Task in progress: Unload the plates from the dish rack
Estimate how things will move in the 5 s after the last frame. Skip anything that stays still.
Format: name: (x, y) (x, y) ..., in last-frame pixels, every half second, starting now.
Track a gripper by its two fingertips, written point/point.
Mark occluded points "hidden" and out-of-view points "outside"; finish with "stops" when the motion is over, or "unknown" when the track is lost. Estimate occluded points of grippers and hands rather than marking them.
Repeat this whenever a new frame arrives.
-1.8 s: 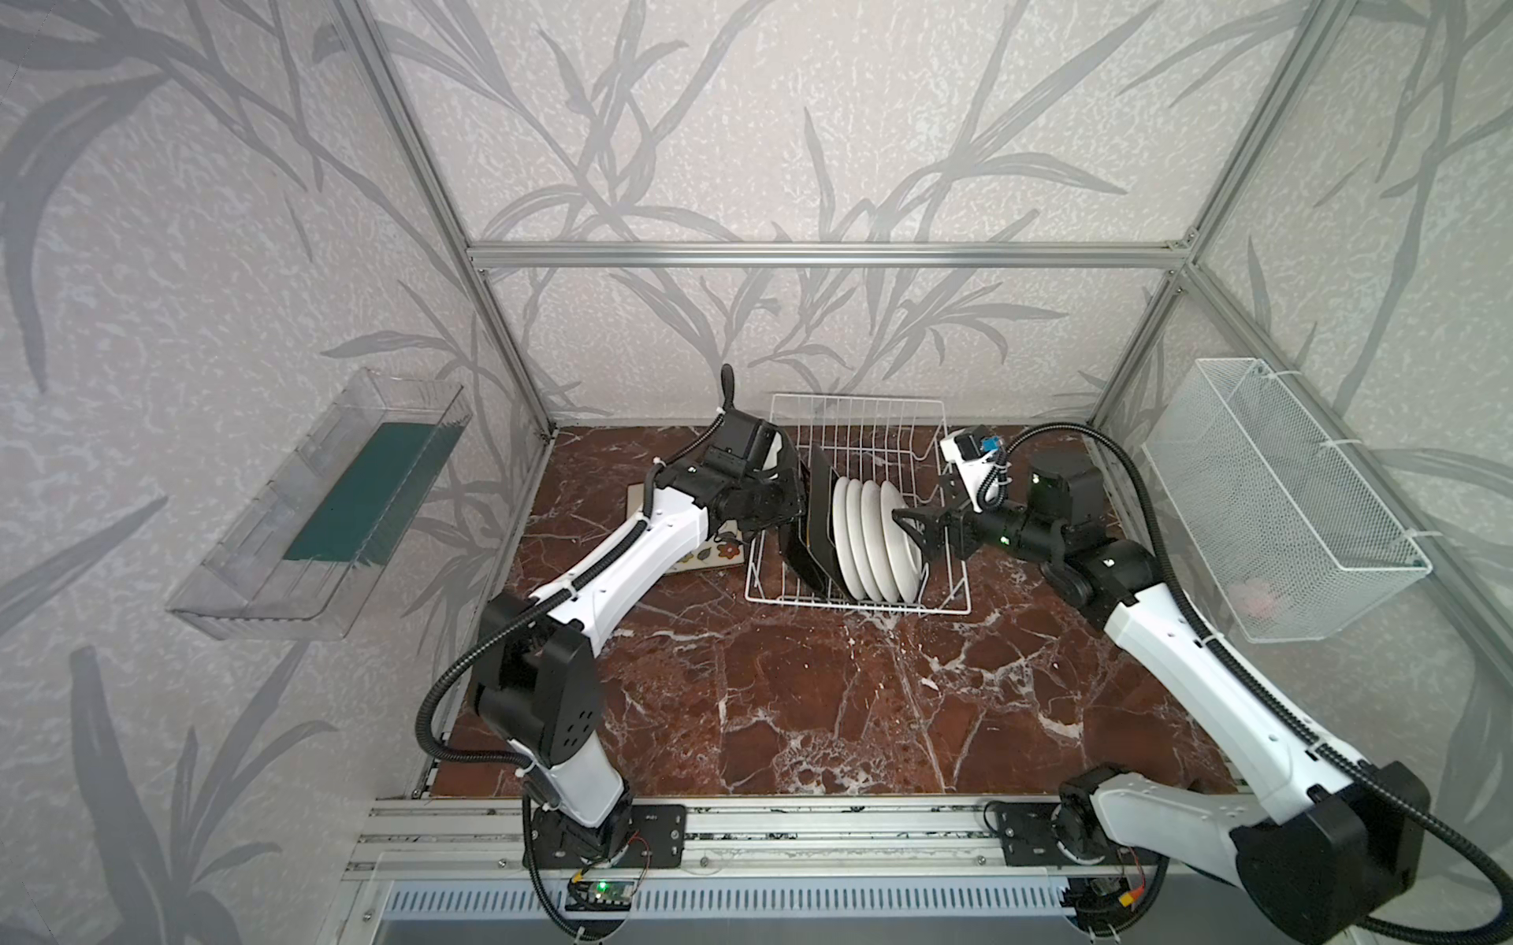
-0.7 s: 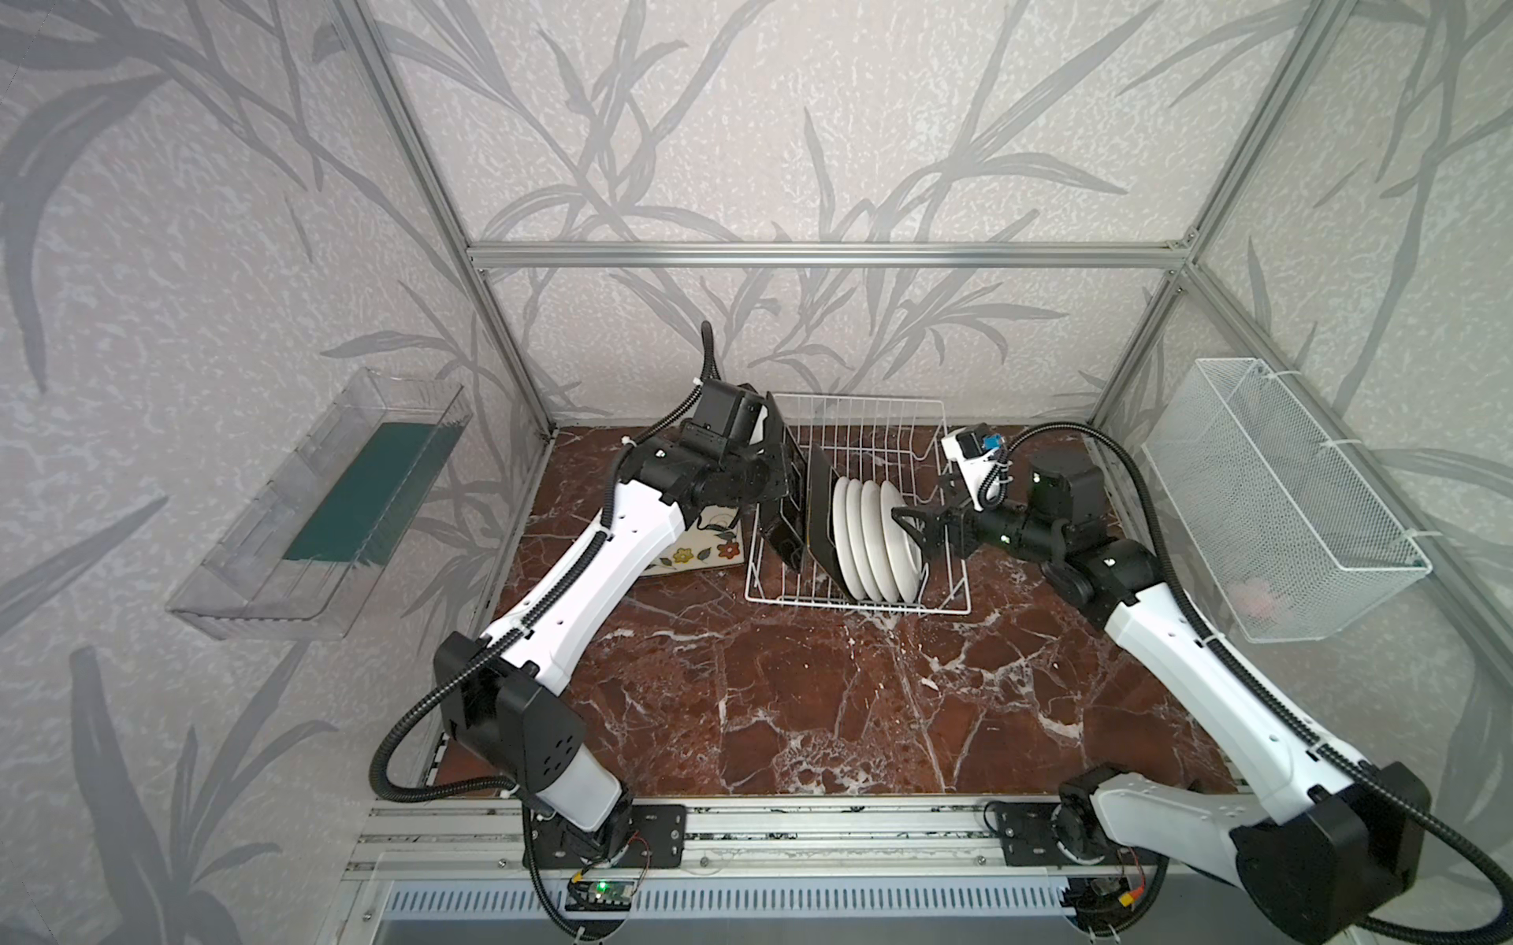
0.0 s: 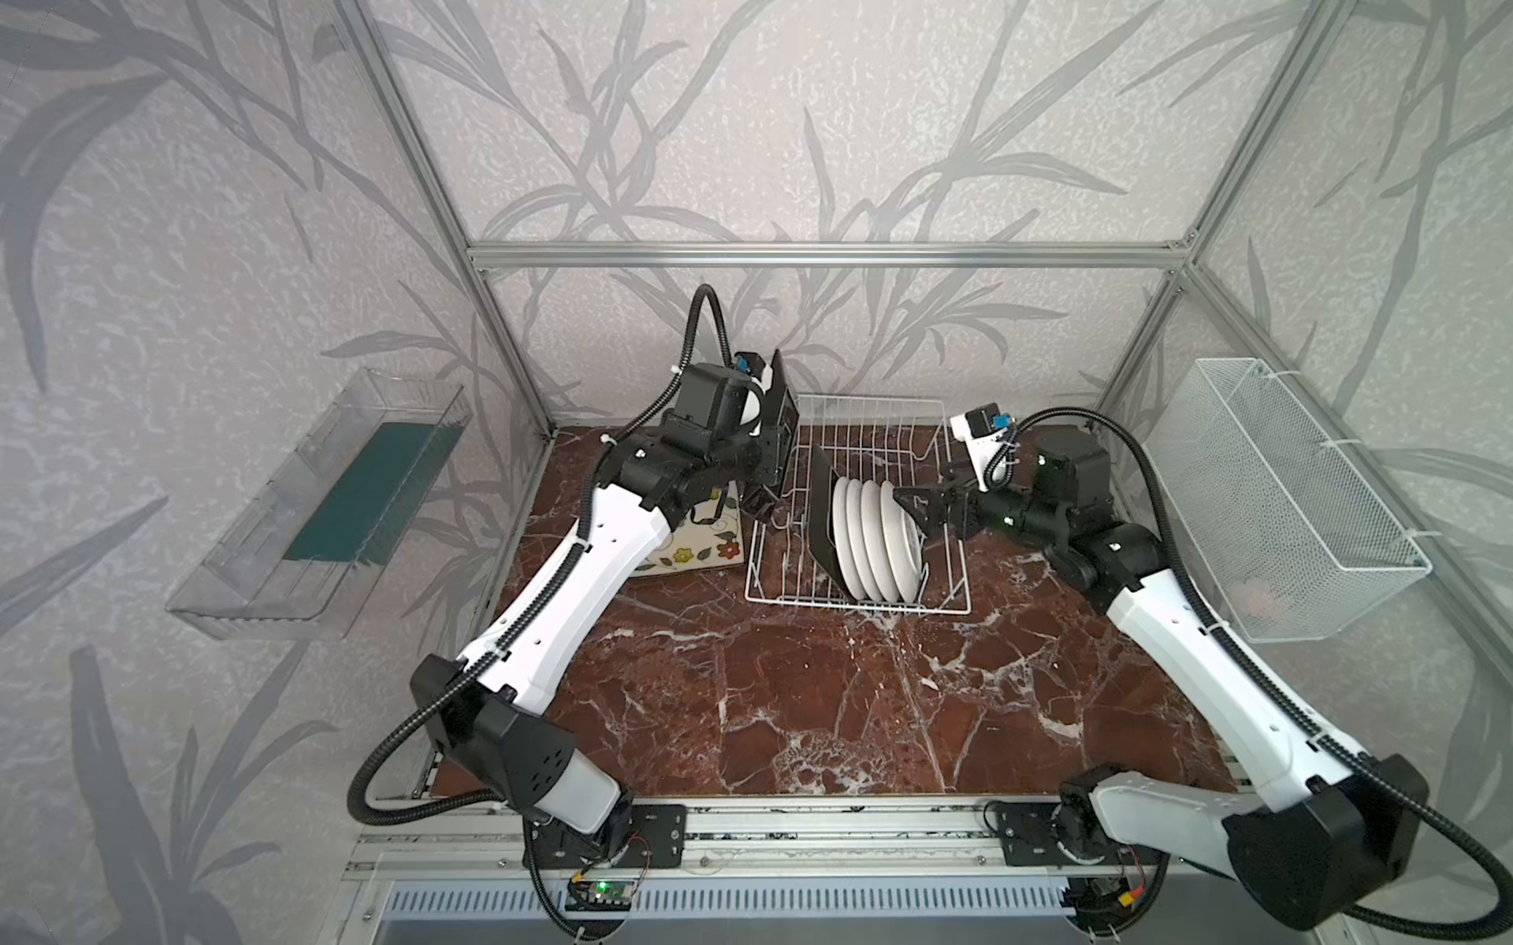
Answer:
square floral plate: (778, 428) (778, 432) (801, 444) (820, 454) (824, 457) (825, 457) (830, 452) (855, 435) (878, 427) (870, 424) (863, 425)
robot's left gripper: (771, 442)/(778, 443) (766, 445)/(772, 450) (781, 467)/(785, 474) (804, 481)/(807, 489) (816, 486)/(817, 493) (811, 482)/(812, 489) (808, 461)/(818, 496) (777, 439)/(816, 500) (718, 409)/(774, 442) (780, 441)/(814, 447) (800, 438)/(821, 443)
robot's right gripper: (897, 492)/(940, 469) (928, 444)/(960, 457) (919, 425)/(941, 456) (886, 411)/(905, 446) (857, 439)/(872, 465) (859, 460)/(863, 468) (871, 458)/(873, 465) (896, 439)/(897, 444) (918, 436)/(920, 440) (912, 435)/(914, 437) (895, 437)/(896, 439)

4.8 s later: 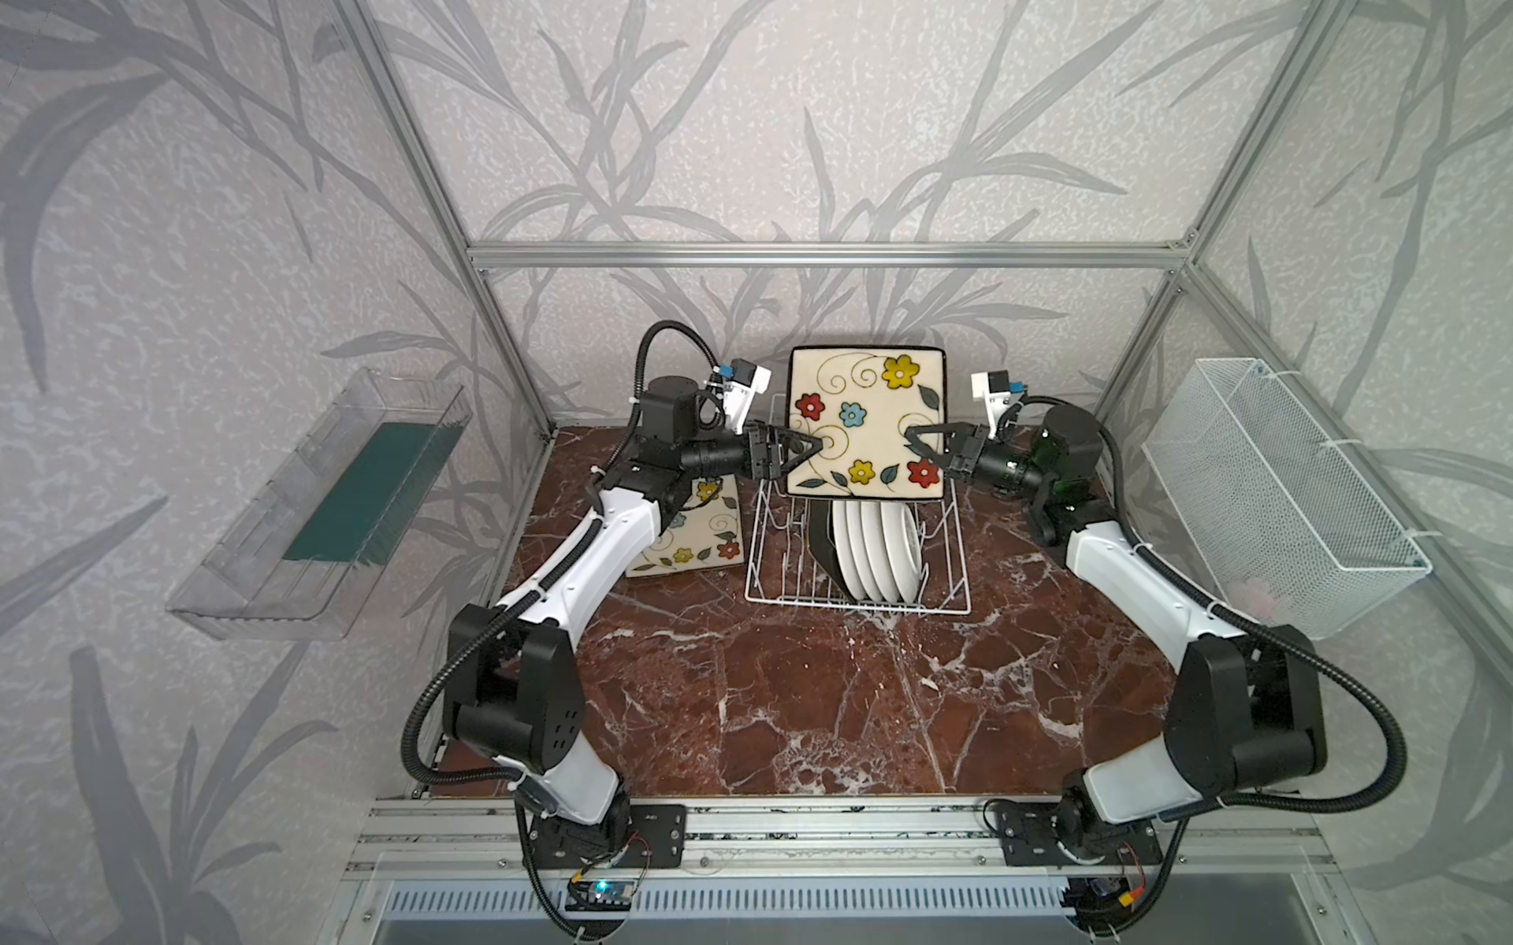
square floral plate: (865, 423) (860, 428) (854, 434) (851, 438) (851, 441) (851, 442) (827, 435) (787, 428) (704, 429) (658, 441) (665, 468)
robot's left gripper: (797, 440)/(821, 444) (809, 444)/(821, 447) (812, 450)/(818, 451) (815, 442)/(819, 442) (815, 444)/(818, 444) (812, 444)/(816, 443) (808, 442)/(811, 440) (755, 435)/(759, 433) (675, 429)/(682, 426) (624, 447)/(631, 444) (638, 470)/(645, 468)
robot's right gripper: (906, 431)/(907, 434) (887, 442)/(888, 443) (889, 442)/(890, 443) (885, 442)/(887, 446) (883, 444)/(885, 449) (882, 437)/(885, 447) (881, 438)/(896, 452) (907, 454)/(941, 452) (892, 482)/(931, 462) (881, 498)/(919, 469) (869, 516)/(905, 482)

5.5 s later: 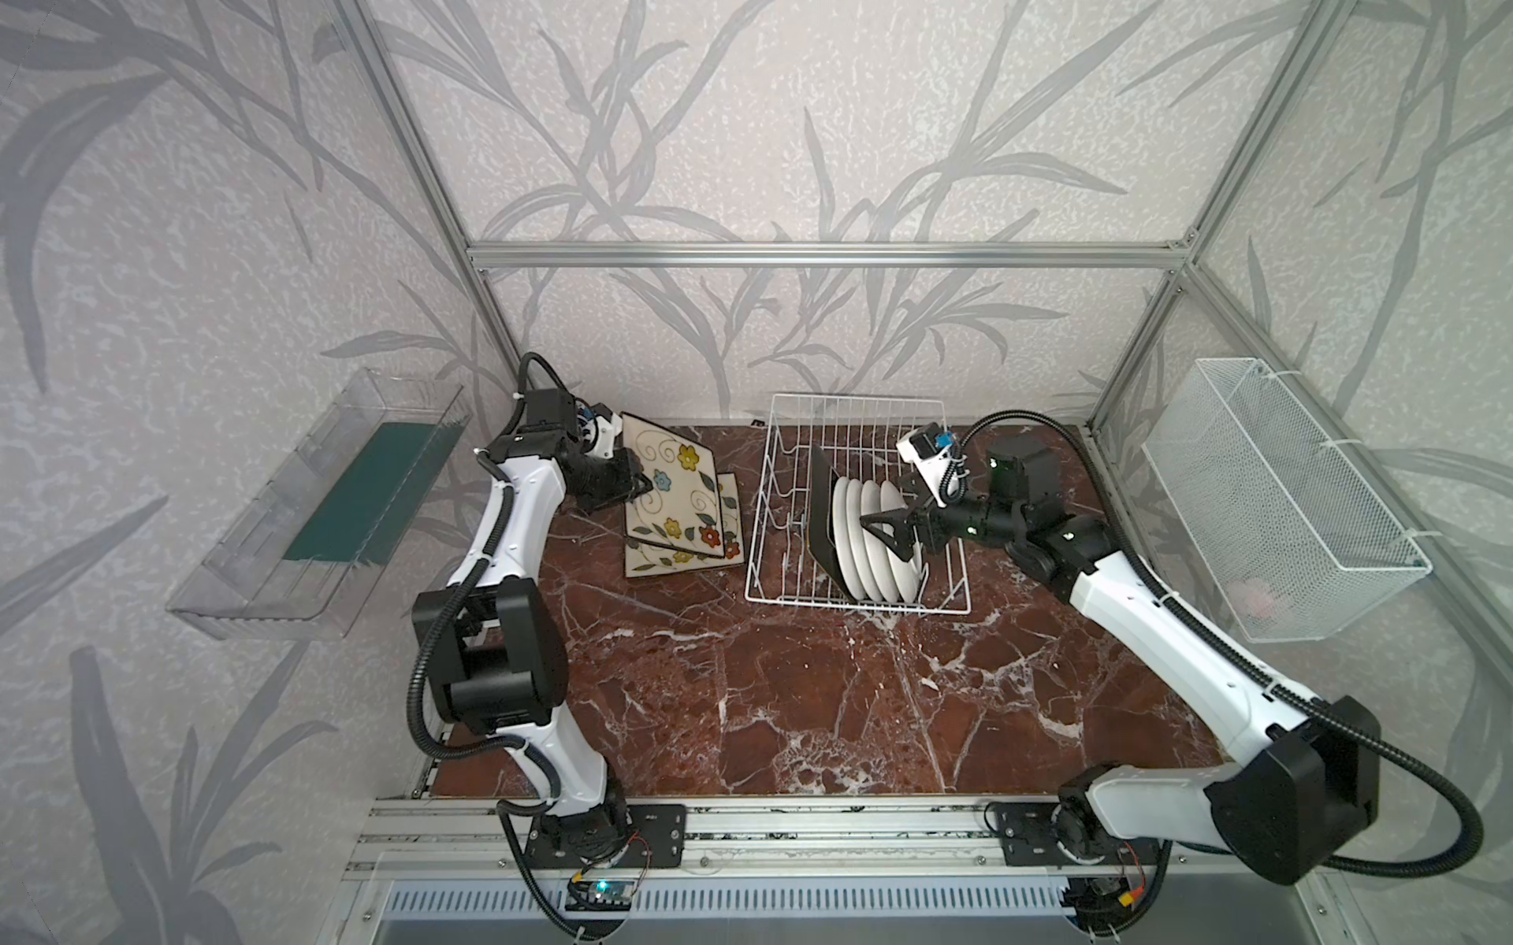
square floral plate: (674, 489) (677, 494) (681, 496) (678, 499) (676, 502) (679, 511) (681, 517) stops
robot's left gripper: (643, 487)/(649, 484) (650, 493)/(655, 490) (654, 495)/(659, 492) (652, 500)/(657, 496) (646, 505)/(654, 499) (640, 516)/(653, 506) (628, 525)/(649, 511) (623, 526)/(646, 510) (614, 512)/(643, 490) (652, 459)/(694, 438) (735, 441)/(780, 431)

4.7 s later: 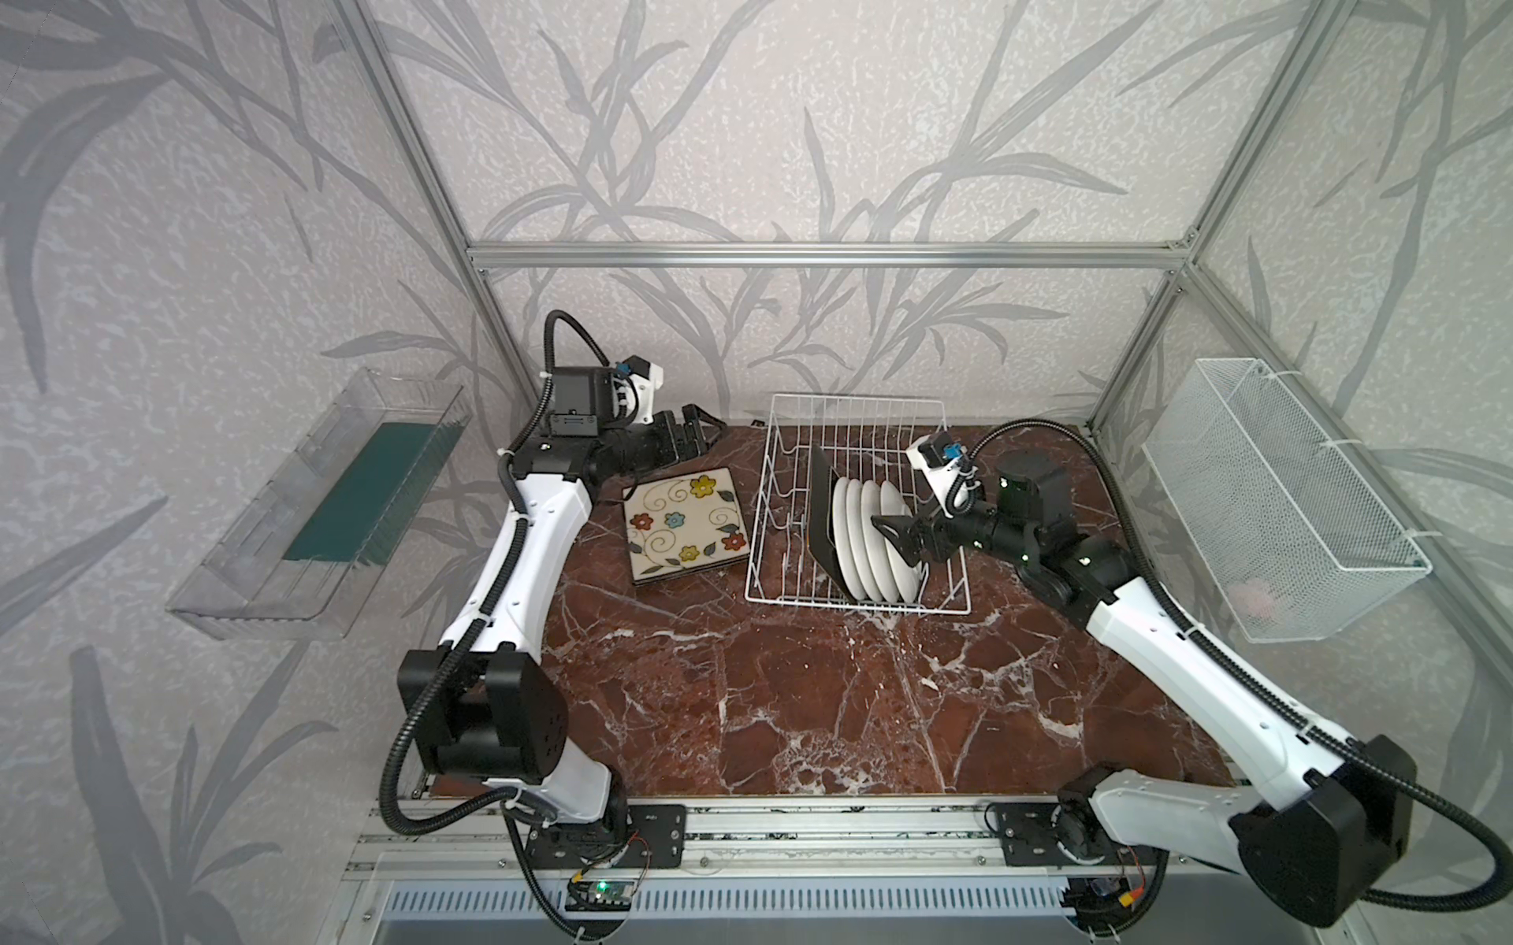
robot's left gripper: (683, 446)/(726, 428) (760, 455)/(806, 451) (793, 494)/(823, 493) (800, 497)/(822, 496) (810, 502)/(828, 501) (818, 503)/(828, 502) (828, 502)/(833, 500) stops

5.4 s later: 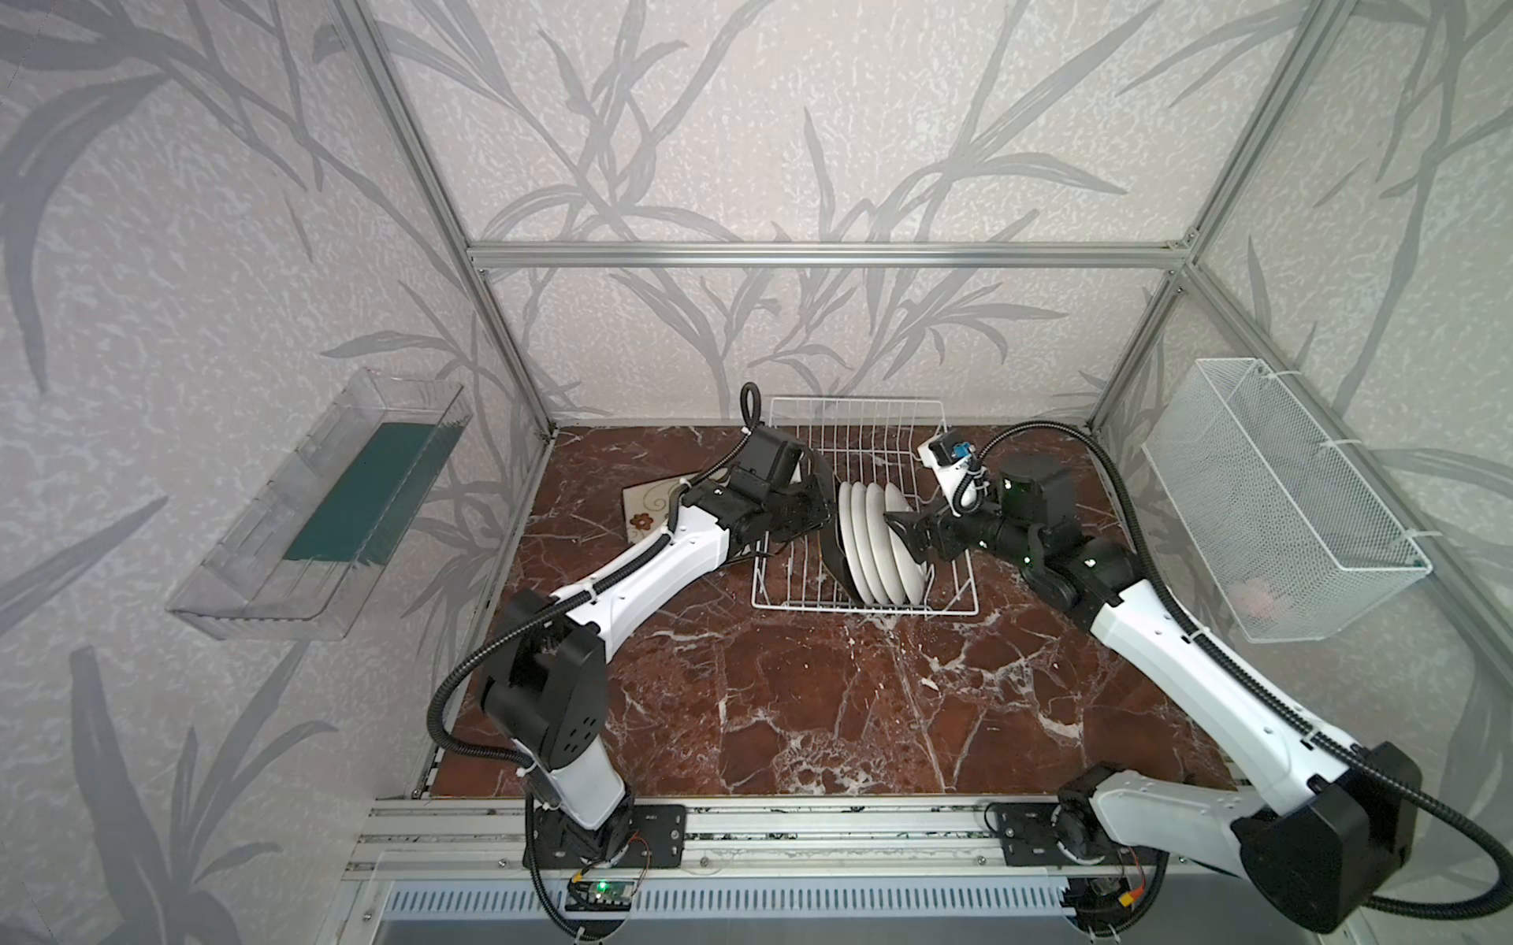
square black plate: (835, 529) (834, 527) (828, 515) (820, 508) (820, 506) (816, 494) (807, 471) (799, 449) (795, 425) (811, 438) (833, 447)
robot's left gripper: (832, 510)/(836, 509) (830, 505)/(833, 503) (822, 490)/(826, 489) (816, 480)/(820, 479) (822, 485)/(826, 484) (815, 466)/(818, 465) (811, 454)/(814, 453) (803, 432)/(806, 433) (791, 416)/(794, 418) (816, 456)/(818, 459) (832, 476)/(834, 480)
robot's right gripper: (887, 516)/(936, 480) (889, 516)/(938, 481) (890, 516)/(939, 482) (890, 516)/(940, 482) (890, 515)/(940, 482) (890, 515)/(940, 482) (890, 515)/(940, 482) (912, 482)/(962, 471) (929, 462)/(964, 478) (929, 448)/(960, 474) (920, 436)/(940, 472)

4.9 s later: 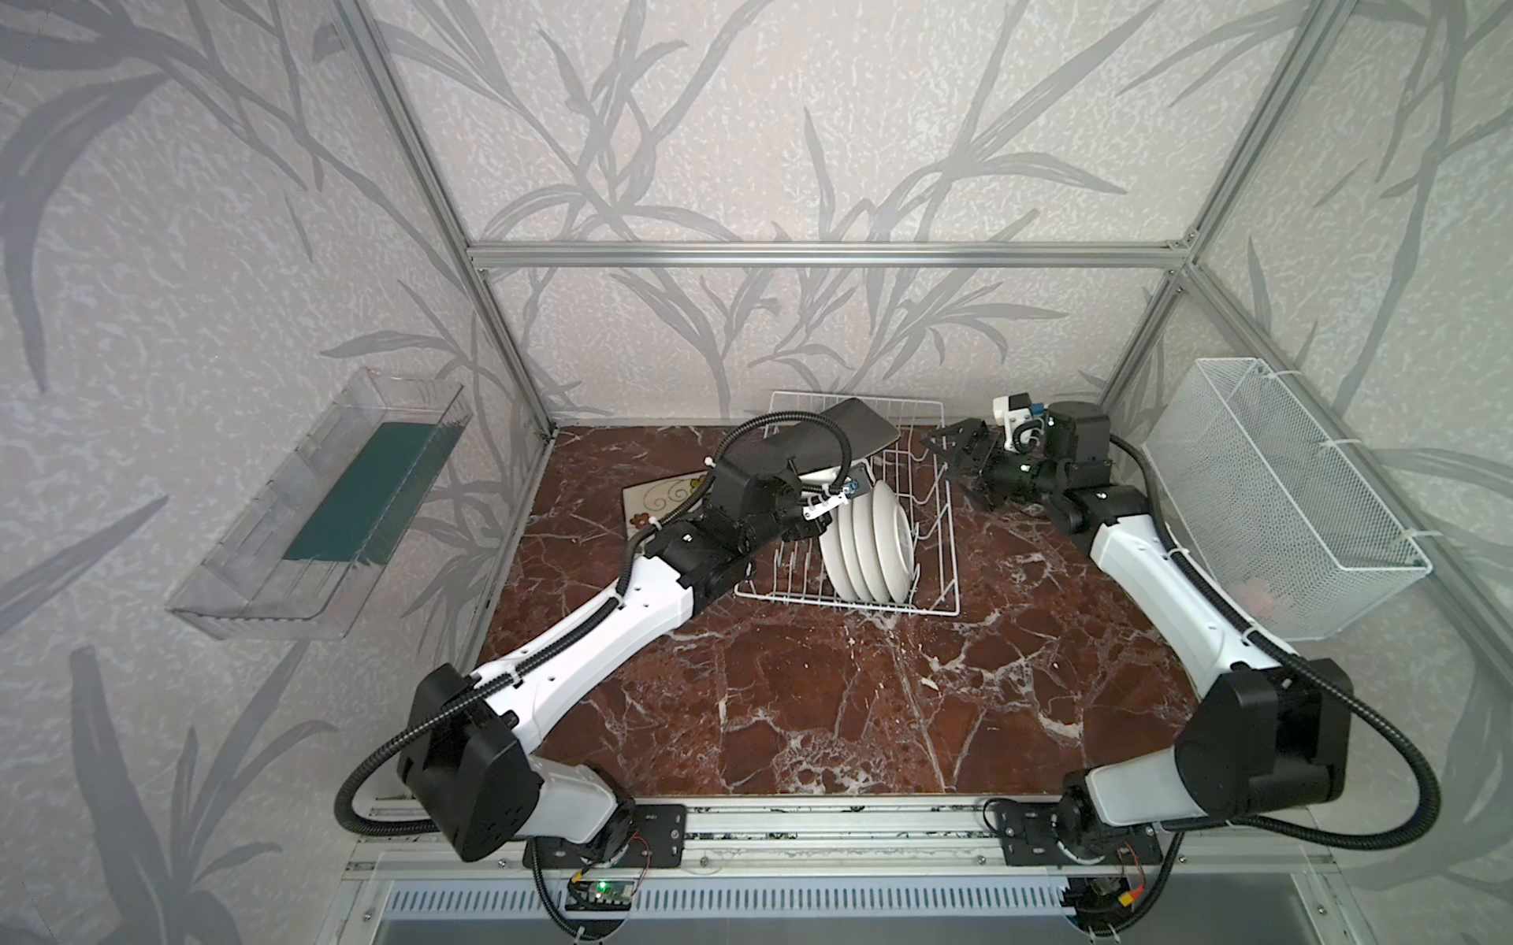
square black plate: (830, 444) (845, 460) (855, 473) (856, 475) (856, 475) (867, 469) (884, 457) (893, 451) (892, 450) stops
robot's left gripper: (829, 470)/(831, 474) (848, 505)/(848, 509) (856, 510)/(856, 514) (857, 512)/(857, 516) (855, 514)/(855, 518) (853, 497)/(857, 525) (821, 461)/(848, 523) (745, 422)/(794, 448) (810, 457)/(835, 459) (836, 463)/(853, 463) (840, 468)/(853, 469)
robot's right gripper: (923, 437)/(945, 472) (913, 434)/(927, 466) (890, 456)/(900, 478) (886, 466)/(892, 479) (886, 474)/(889, 481) (893, 467)/(895, 473) (920, 450)/(922, 456) (930, 451)/(932, 456) (930, 445)/(931, 449) (924, 446)/(925, 450) (917, 448)/(918, 451)

